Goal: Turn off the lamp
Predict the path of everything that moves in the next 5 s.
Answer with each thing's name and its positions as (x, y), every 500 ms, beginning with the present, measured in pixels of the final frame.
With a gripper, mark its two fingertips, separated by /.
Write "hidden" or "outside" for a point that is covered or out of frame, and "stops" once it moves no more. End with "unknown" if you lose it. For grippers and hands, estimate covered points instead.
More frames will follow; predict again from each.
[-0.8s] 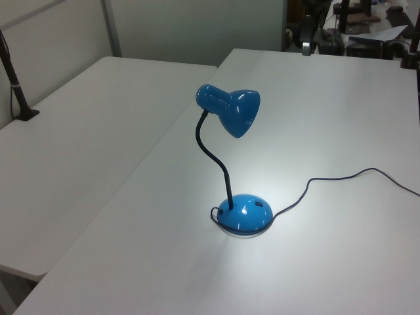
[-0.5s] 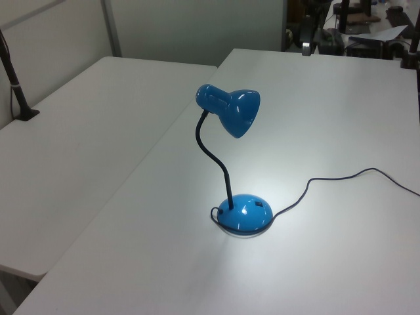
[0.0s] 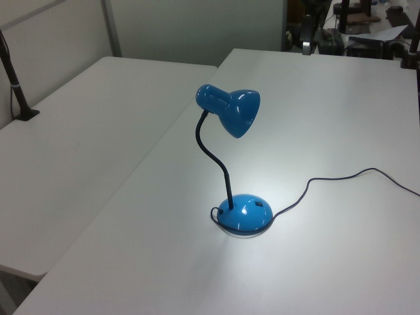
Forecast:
gripper: (316, 41)/(307, 55) (314, 49)/(309, 55) (311, 53)/(311, 53) (312, 58)/(312, 58) (316, 88)/(315, 88) (315, 124)/(315, 124) (310, 154)/(310, 154) (293, 181)/(293, 181) (267, 201)/(267, 202) (260, 207)/(260, 208) (258, 205)/(258, 205)

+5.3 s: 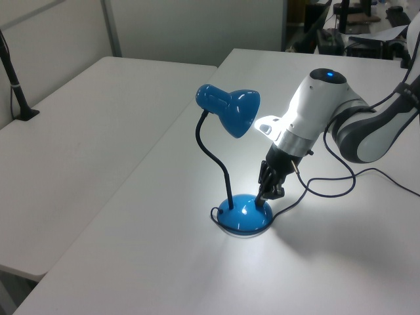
gripper: (259, 204)/(259, 204) (264, 201)/(264, 201) (265, 202)/(265, 203) (265, 202)/(265, 203) (264, 201)/(264, 201) (263, 198)/(263, 198) (262, 201)/(262, 201) (263, 202)/(263, 202) (291, 162)/(291, 162) (302, 90)/(301, 94) (311, 51)/(304, 65)

